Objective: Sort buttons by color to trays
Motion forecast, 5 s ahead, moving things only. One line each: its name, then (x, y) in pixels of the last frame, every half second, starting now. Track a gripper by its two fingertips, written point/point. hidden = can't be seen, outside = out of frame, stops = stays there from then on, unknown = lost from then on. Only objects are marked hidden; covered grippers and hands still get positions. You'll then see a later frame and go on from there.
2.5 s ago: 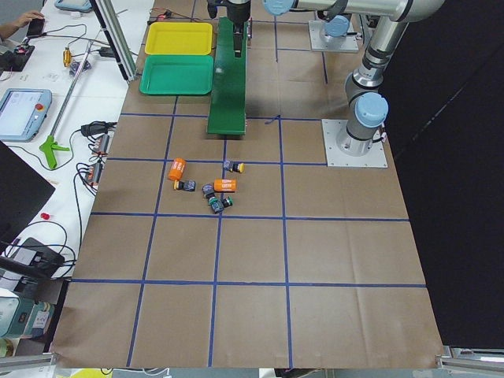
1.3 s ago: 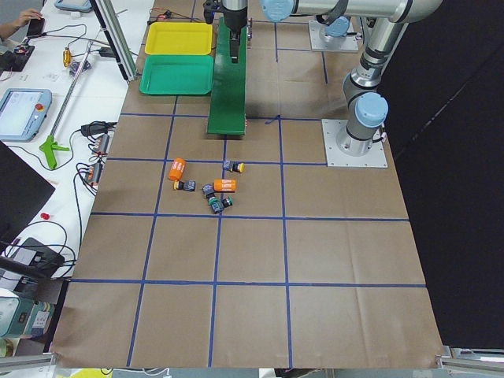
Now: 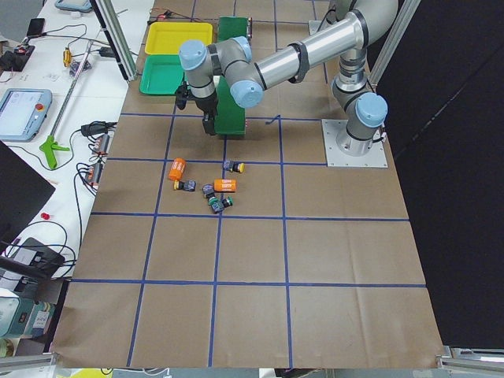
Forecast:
yellow push button: (234, 166) (234, 166) (234, 166) (233, 163) (228, 152) (226, 138) (224, 123) (223, 111) (224, 108) (225, 103) (225, 95)
black smartphone: (35, 28) (35, 28) (35, 28) (35, 28) (35, 28) (35, 28) (35, 28) (37, 27) (41, 25) stops
robot's left gripper: (213, 139)/(215, 120) (221, 162)/(224, 144) (230, 173)/(233, 156) (231, 172)/(234, 162) (227, 163)/(230, 155) (225, 135)/(231, 129) (223, 117)/(232, 114) (218, 114)/(228, 113) (218, 112)/(230, 112) (203, 120)/(223, 117) (175, 147)/(196, 142)

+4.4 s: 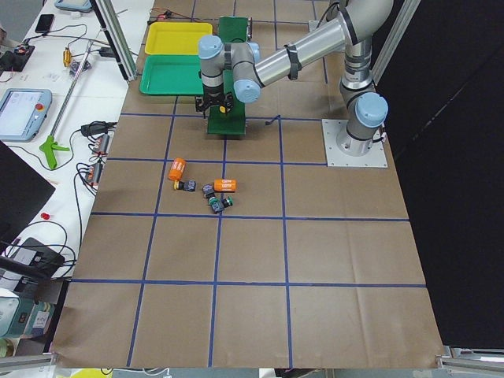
yellow push button: (224, 106) (225, 97) (226, 89) (226, 81) (227, 76) hidden hidden hidden hidden hidden (231, 30)
orange cylinder: (176, 169) (176, 169) (176, 169) (176, 169) (180, 163) (194, 141) (207, 119) (219, 108) (227, 106) hidden hidden
robot's left gripper: (208, 115)/(228, 113) (182, 140)/(203, 135) (163, 158)/(185, 156) (166, 167)/(186, 167) (172, 170)/(188, 170) (179, 154)/(190, 154) (198, 121)/(209, 121) (220, 107)/(231, 106) (221, 107)/(235, 106) (211, 110)/(231, 108) (206, 137)/(227, 130)
robot's right gripper: outside outside outside outside outside outside outside (249, 5)/(230, 4) (242, 25)/(224, 23) (240, 37)/(223, 35) (242, 36)/(225, 36)

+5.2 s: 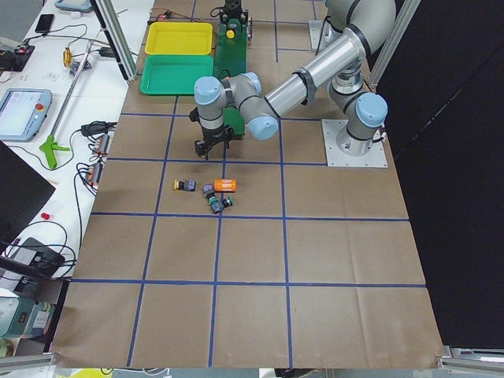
yellow push button: (231, 30) (222, 17) (213, 5) (204, 10) (195, 26) (188, 38) stops
orange cylinder: hidden hidden (230, 69) (230, 65) (231, 59) (232, 52) (232, 45) (232, 38) (233, 32) (233, 26) (234, 21)
orange cylinder: (224, 185) (224, 185) (224, 185) (224, 175) (223, 160) (223, 145) (225, 128) (227, 111) (228, 100) (228, 93) (229, 84)
robot's left gripper: (207, 152)/(226, 142) (215, 184)/(230, 169) (224, 194)/(231, 176) (224, 192)/(229, 180) (222, 177)/(229, 168) (216, 142)/(226, 137) (218, 114)/(229, 112) (222, 108)/(233, 107) (213, 108)/(233, 105) (202, 134)/(222, 126) (181, 159)/(198, 146)
robot's right gripper: (241, 34)/(227, 33) (238, 26)/(230, 25) (229, 7)/(221, 6) outside (191, 24)/(184, 23) (194, 33)/(181, 32) (208, 10)/(191, 10) (237, 2)/(219, 1) (250, 6)/(232, 6) stops

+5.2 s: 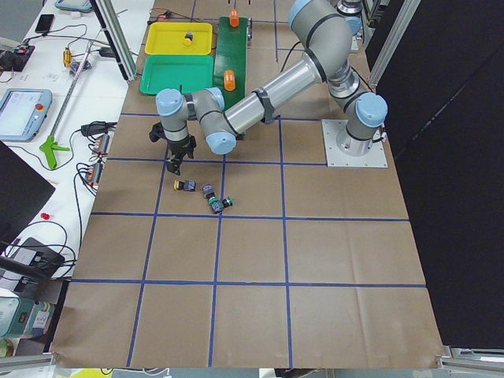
orange cylinder: (229, 80) (230, 73) (230, 66) (231, 59) hidden hidden hidden hidden (233, 26) (234, 21) (231, 18)
yellow push button: (184, 185) (185, 184) (185, 183) (186, 182) (193, 152) (201, 122) (215, 108) (221, 107) (226, 106) (227, 101) (227, 94)
robot's left gripper: (179, 171)/(192, 156) (182, 187)/(188, 170) (186, 189)/(189, 177) (187, 187)/(189, 179) (186, 164)/(190, 156) (199, 126)/(208, 121) (212, 114)/(222, 112) (216, 106)/(226, 105) (222, 111)/(232, 110) (215, 109)/(234, 109) (202, 119)/(223, 116)

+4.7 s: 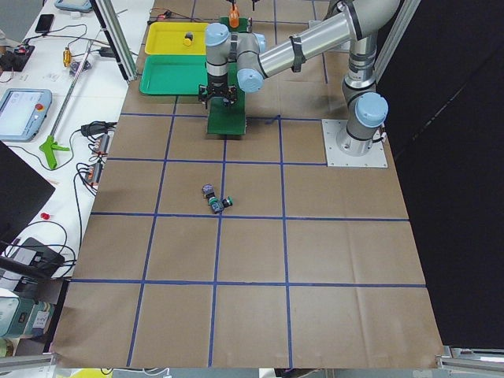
orange cylinder: (234, 19) (230, 17) (226, 16) (222, 15) (218, 16) stops
yellow push button: (227, 98) (228, 91) (229, 83) (229, 75) (230, 67) (231, 61) (230, 51) (229, 39) (228, 26) (216, 27) (204, 29)
green push button: (209, 194) (209, 194) (209, 194) (209, 194) (209, 194) (209, 193) (211, 172) (216, 140) (220, 108) (223, 103) (226, 99)
robot's left gripper: (210, 108)/(231, 108) (199, 131)/(220, 126) (200, 174)/(218, 162) (195, 198)/(215, 188) (200, 200)/(219, 191) (203, 196)/(215, 191) (199, 169)/(208, 166) (201, 123)/(210, 123) (216, 107)/(225, 107) (220, 109)/(231, 109) (212, 110)/(232, 109)
robot's right gripper: (253, 12)/(234, 12) (251, 12)/(233, 11) (246, 12)/(228, 10) (241, 23)/(222, 21) (241, 45)/(223, 44) (242, 58)/(224, 57) (241, 56)/(224, 55) (237, 50)/(227, 50) (232, 36)/(226, 36) (220, 17)/(214, 15) (200, 21)/(194, 20)

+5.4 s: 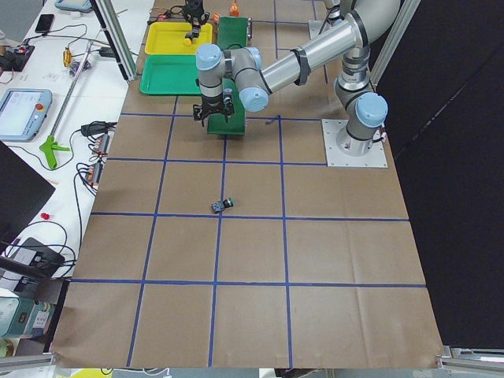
yellow push button: (195, 30) (196, 35) (197, 41) stops
green push button: (228, 96) (228, 88) (229, 80) (229, 73) (230, 66) (230, 61) hidden hidden hidden hidden (191, 28)
green push button: (222, 205) (222, 205) (222, 205) (221, 203) (220, 201) (219, 191) (221, 160) (222, 129) (224, 106) stops
robot's left gripper: (204, 127)/(226, 123) (205, 168)/(225, 157) (215, 202)/(223, 184) (219, 215)/(221, 196) (219, 214)/(221, 200) (213, 202)/(217, 193) (203, 158)/(212, 152) (211, 113)/(222, 111) (218, 105)/(229, 106) (220, 109)/(230, 111) (212, 101)/(231, 105)
robot's right gripper: (200, 32)/(193, 31) (205, 27)/(190, 25) (222, 14)/(204, 12) (233, 15)/(215, 15) (238, 24)/(220, 24) (241, 46)/(223, 45) (241, 55)/(224, 54) (237, 46)/(222, 46) (231, 36)/(224, 36) (223, 19)/(215, 18) (200, 25)/(192, 24)

